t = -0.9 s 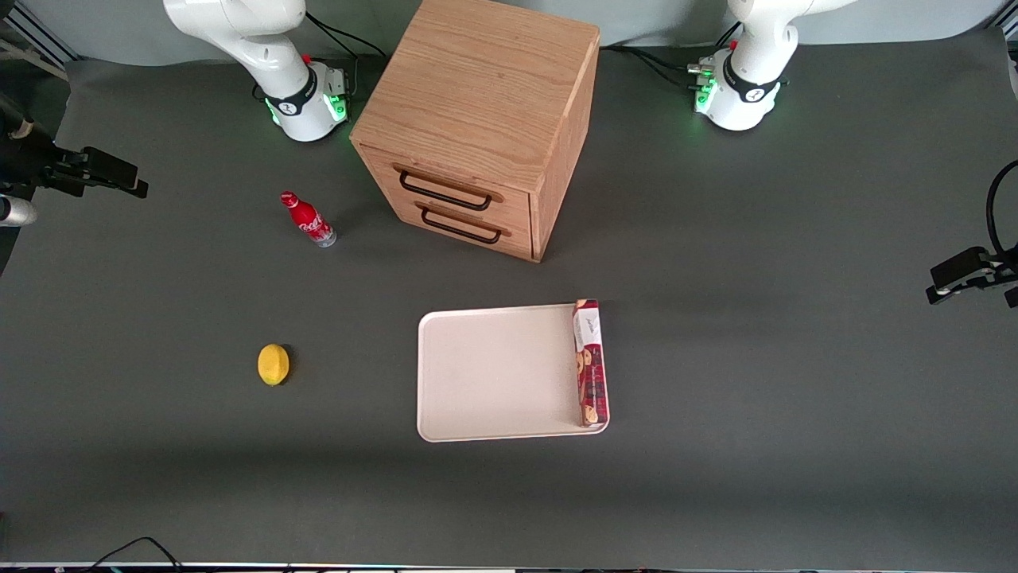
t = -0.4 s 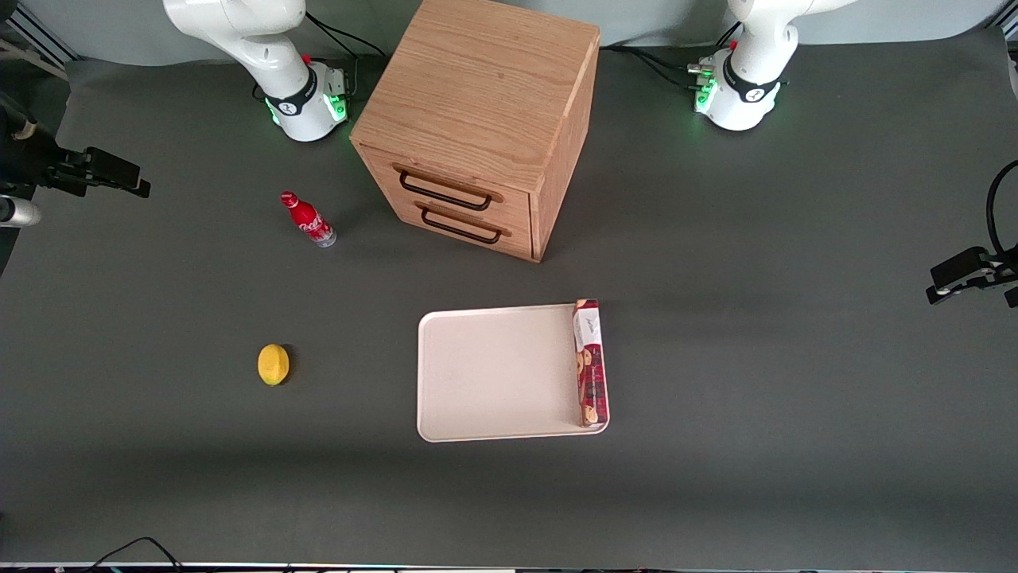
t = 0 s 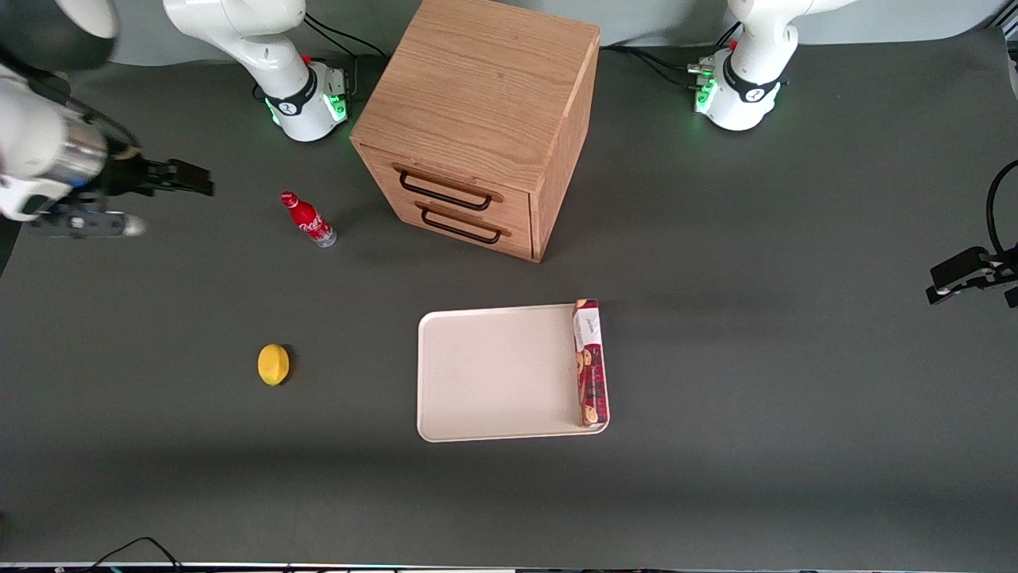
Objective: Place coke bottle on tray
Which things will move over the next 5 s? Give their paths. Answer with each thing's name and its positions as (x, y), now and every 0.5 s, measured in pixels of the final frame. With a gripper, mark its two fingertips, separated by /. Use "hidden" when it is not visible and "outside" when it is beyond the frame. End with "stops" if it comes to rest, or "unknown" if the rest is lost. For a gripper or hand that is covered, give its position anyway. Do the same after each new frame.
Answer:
red coke bottle: (310, 220) (310, 220) (310, 220) (310, 220) (306, 218) (254, 214) (323, 271) (393, 329) (438, 366) stops
gripper: (162, 191)/(216, 191) (259, 206)/(302, 208) (269, 199)/(309, 204) (289, 200)/(307, 202) (290, 196)/(304, 197) (212, 180)/(230, 180) (274, 255)/(293, 254) (381, 319)/(397, 322) (421, 345)/(436, 348) (399, 346)/(439, 354) (246, 249)/(309, 257)

